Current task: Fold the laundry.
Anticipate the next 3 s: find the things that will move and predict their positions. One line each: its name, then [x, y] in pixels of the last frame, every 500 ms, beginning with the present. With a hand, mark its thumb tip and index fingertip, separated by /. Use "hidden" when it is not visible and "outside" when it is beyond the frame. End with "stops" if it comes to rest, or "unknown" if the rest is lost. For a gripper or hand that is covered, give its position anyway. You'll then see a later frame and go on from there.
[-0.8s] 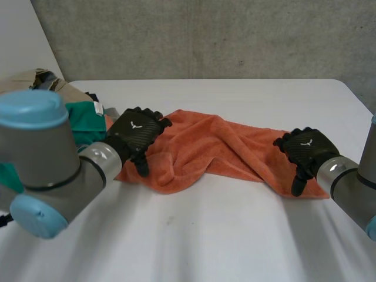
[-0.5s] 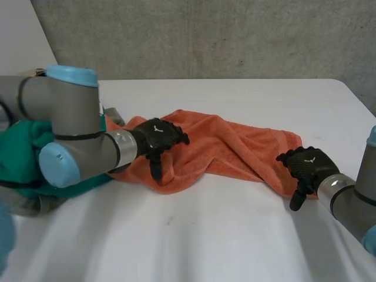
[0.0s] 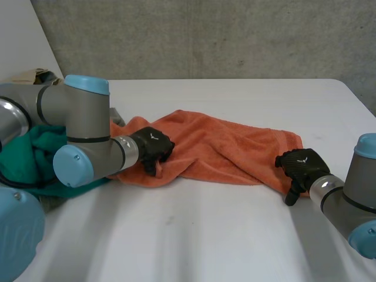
orange towel: [210, 150] [207, 148] [235, 119] [224, 45] [221, 120] [219, 95] [218, 47]
left black-gloved robot hand: [152, 174]/[164, 160] [137, 159]/[149, 146] [92, 104]/[94, 90] [97, 16]/[99, 9] [120, 146]/[126, 134] [117, 127]/[123, 111] [108, 70]/[114, 52]
right black-gloved robot hand: [289, 204]/[277, 165] [302, 177]/[293, 158] outside outside [335, 144]/[328, 133] outside outside

